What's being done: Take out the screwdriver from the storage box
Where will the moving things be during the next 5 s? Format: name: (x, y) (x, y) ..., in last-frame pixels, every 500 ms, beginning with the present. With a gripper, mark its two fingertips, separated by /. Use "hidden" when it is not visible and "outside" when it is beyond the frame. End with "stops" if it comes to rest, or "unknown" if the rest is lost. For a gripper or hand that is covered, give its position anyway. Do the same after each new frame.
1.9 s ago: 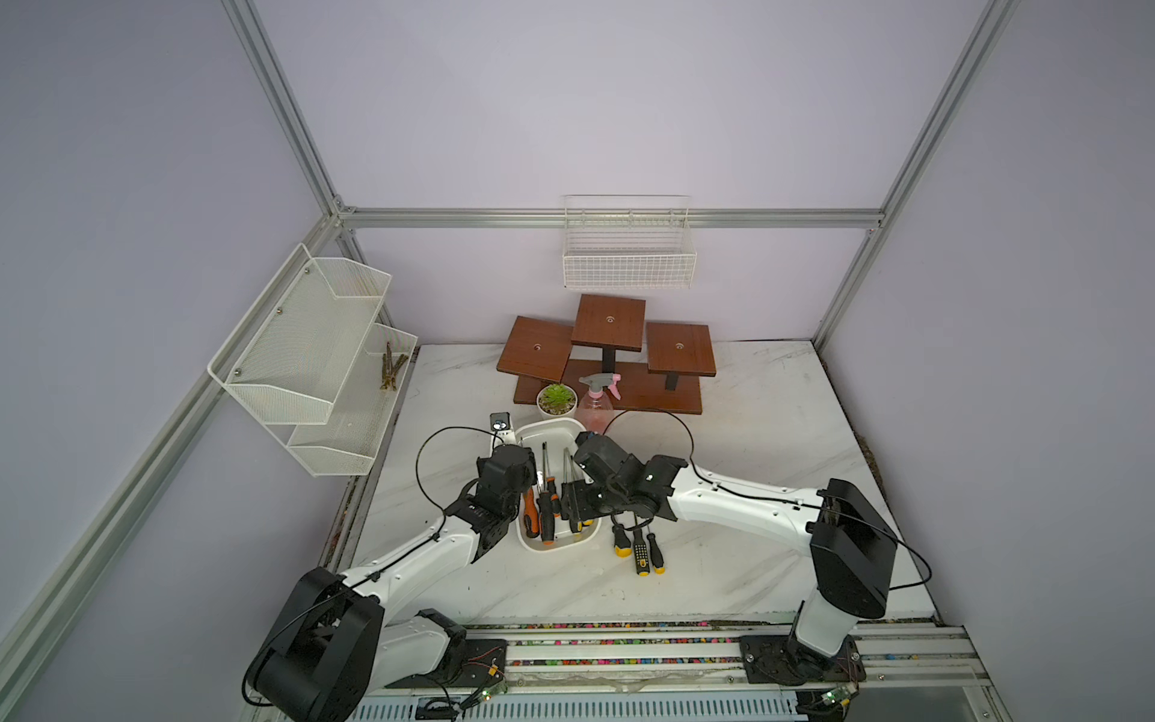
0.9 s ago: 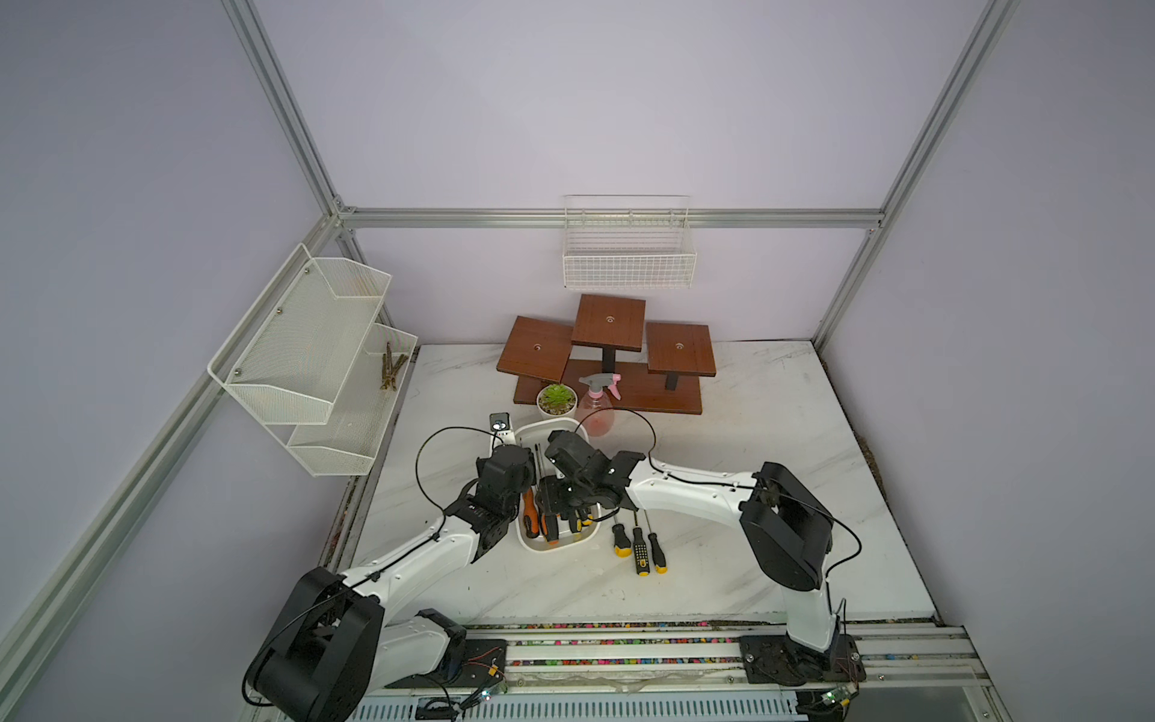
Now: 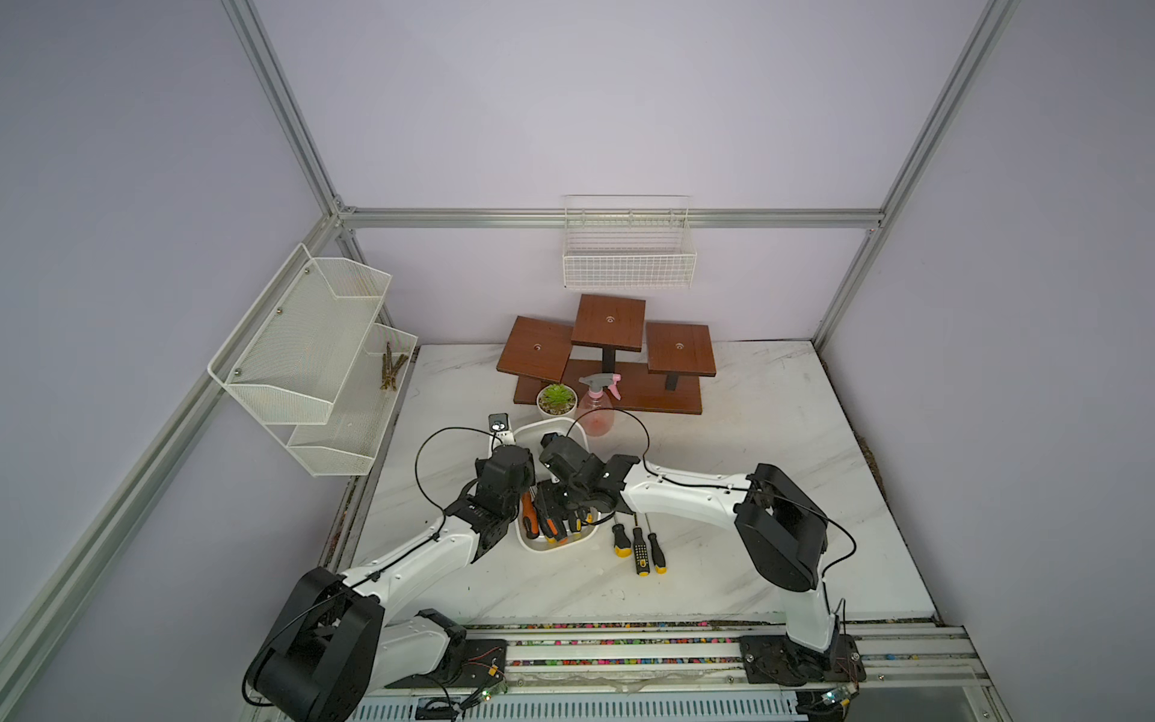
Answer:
large orange and black screwdriver: (547, 500) (547, 500) (550, 500) (554, 500) (582, 498) (617, 503) (662, 521) (674, 533) stops
robot's right gripper: (537, 503)/(548, 499) (537, 503)/(546, 500) (542, 503)/(551, 500) (550, 501)/(558, 499) (561, 489)/(569, 486) (620, 497)/(629, 495) (660, 518)/(669, 518) (670, 530)/(679, 530) stops

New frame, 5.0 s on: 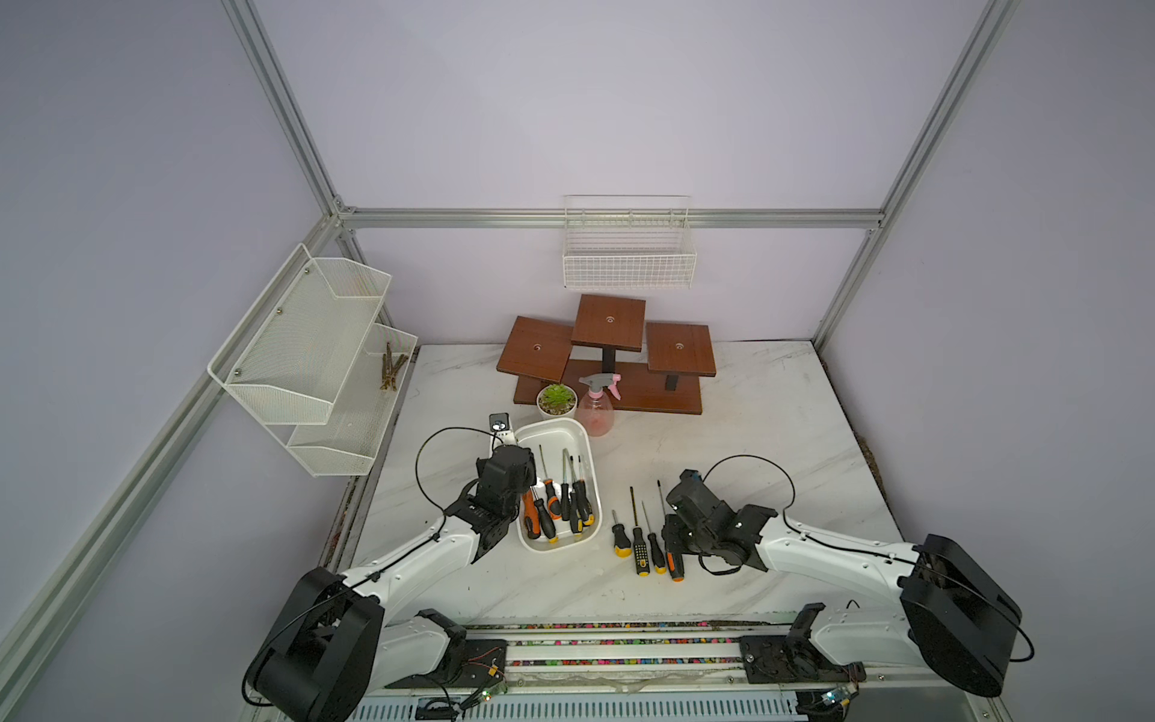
robot's right gripper: (664, 533)/(673, 534) (663, 532)/(672, 534) (660, 531)/(673, 533) (660, 528)/(673, 530) (653, 516)/(667, 517) (625, 499)/(641, 498) (583, 518)/(601, 513) (553, 510)/(571, 505) (543, 496)/(561, 491) stops

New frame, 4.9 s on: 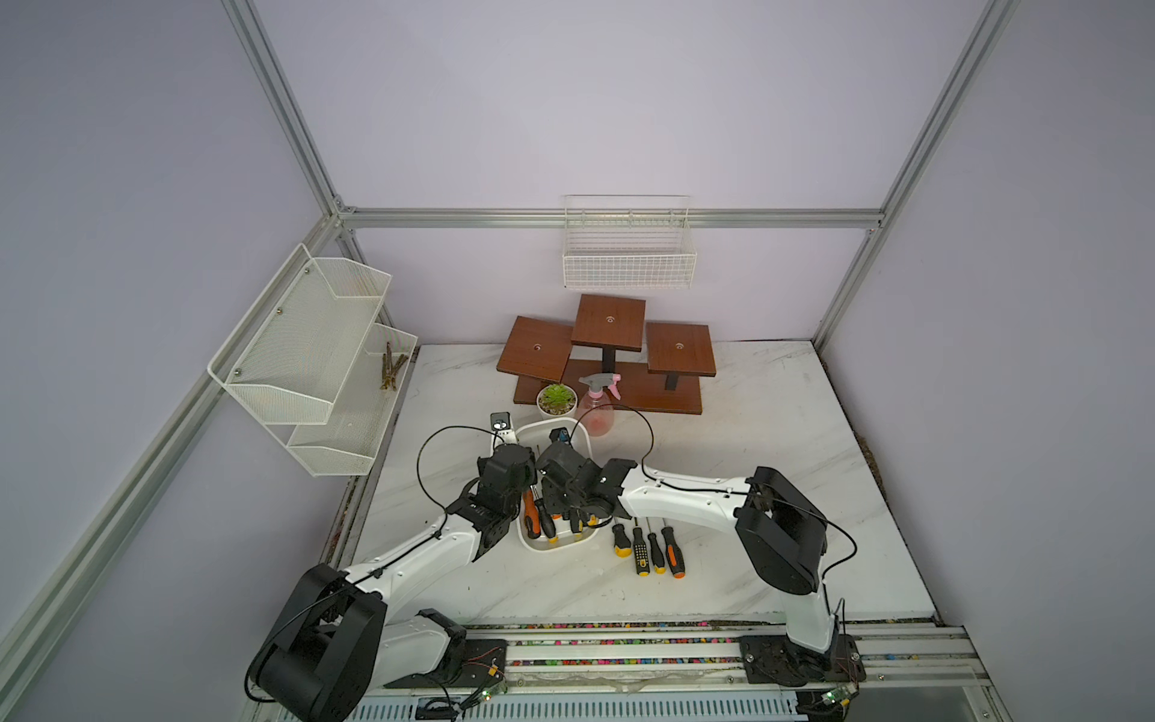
small orange and black screwdriver: (550, 489) (550, 489) (550, 489) (550, 489) hidden hidden hidden (673, 534) (691, 540) stops
robot's right gripper: (545, 491)/(562, 487) (543, 490)/(557, 486) (545, 487)/(553, 485) (542, 488)/(549, 486) (546, 487)/(553, 486) (560, 491)/(567, 489) (597, 499)/(605, 497) (662, 521)/(671, 519) (689, 532)/(697, 531) (693, 545)/(701, 544) (691, 547)/(698, 546)

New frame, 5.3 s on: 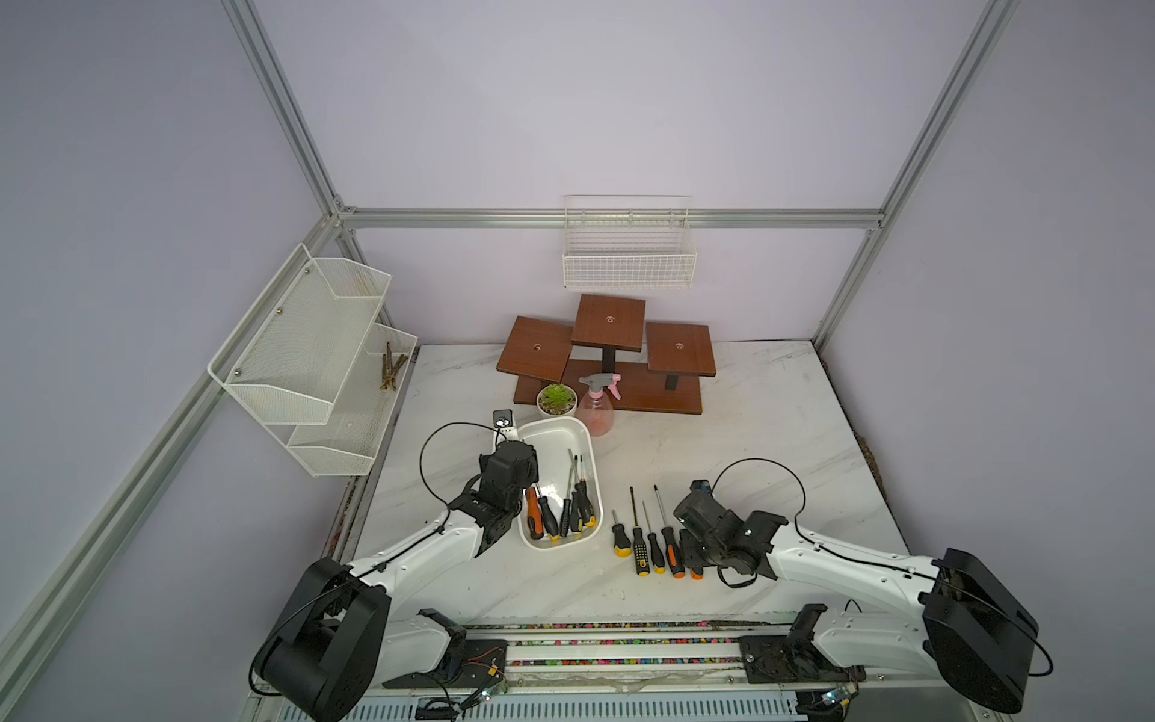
robot's right gripper: (688, 545)/(696, 545) (687, 545)/(695, 544) (686, 545)/(695, 544) (685, 546)/(697, 546) (684, 537)/(697, 536) (633, 501)/(645, 498) (573, 497)/(585, 493) (571, 491)/(583, 487) (572, 490)/(584, 486) stops

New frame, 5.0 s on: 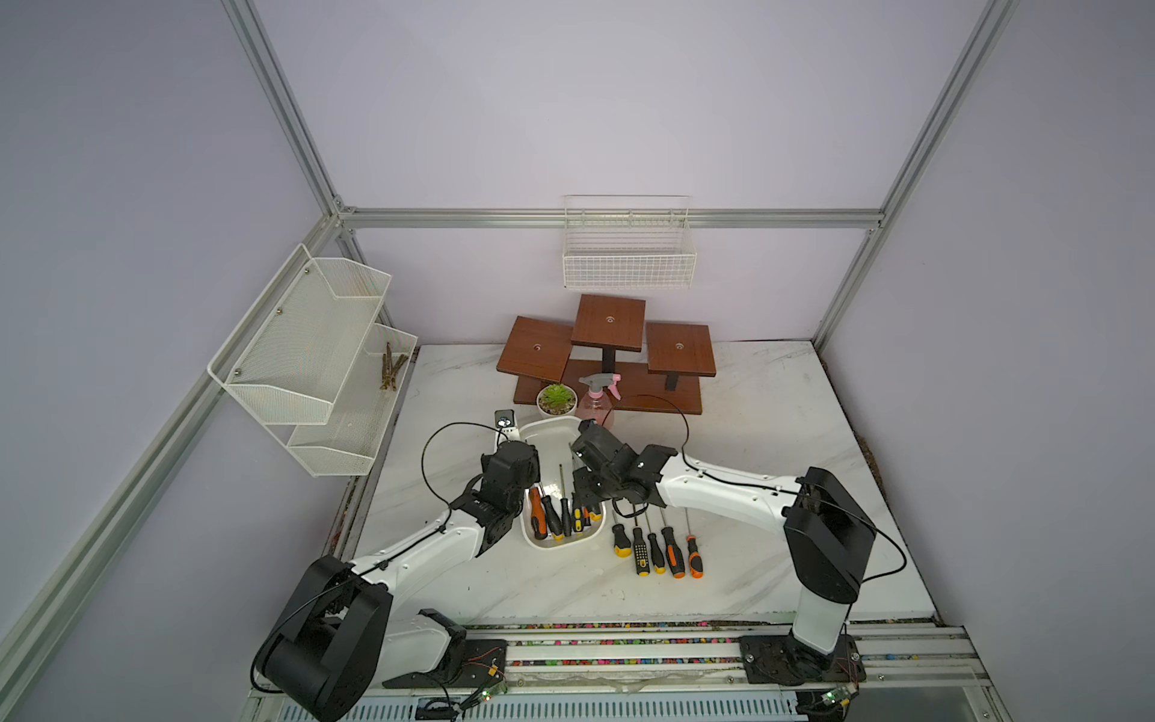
yellow and black screwdriver: (587, 493) (587, 493) (587, 496) (587, 496) (585, 495) (583, 493) (582, 487) (581, 482) (605, 484) (665, 512) (702, 538)
robot's right gripper: (578, 485)/(586, 483) (578, 480)/(585, 478) (583, 470)/(583, 470) (574, 493)/(584, 489) (571, 490)/(586, 485) (570, 489)/(583, 485) (575, 487)/(582, 485) (577, 478)/(583, 476) (592, 477)/(598, 474) (657, 505)/(664, 504) (696, 533)/(704, 533)

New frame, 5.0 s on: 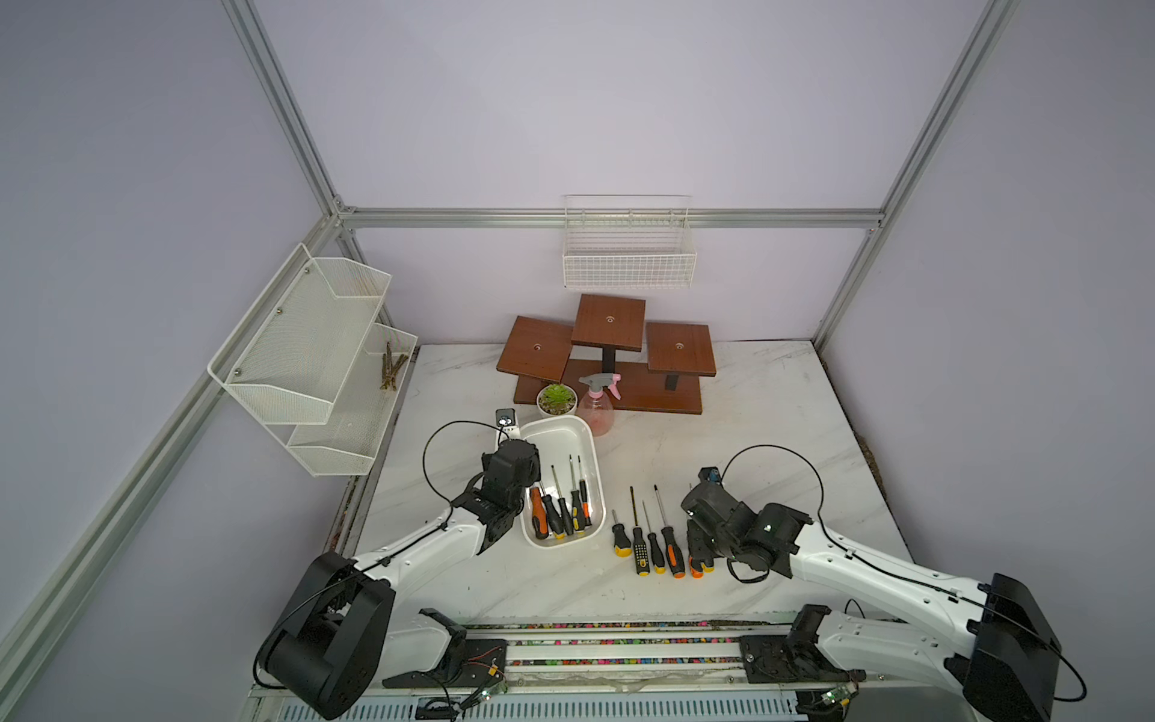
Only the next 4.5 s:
robot's right gripper: (696, 533)/(703, 533) (706, 545)/(713, 544) (704, 544)/(712, 544) (701, 542)/(709, 542) (700, 541)/(711, 541) (692, 527)/(704, 528) (627, 495)/(642, 493) (568, 499)/(583, 495) stops

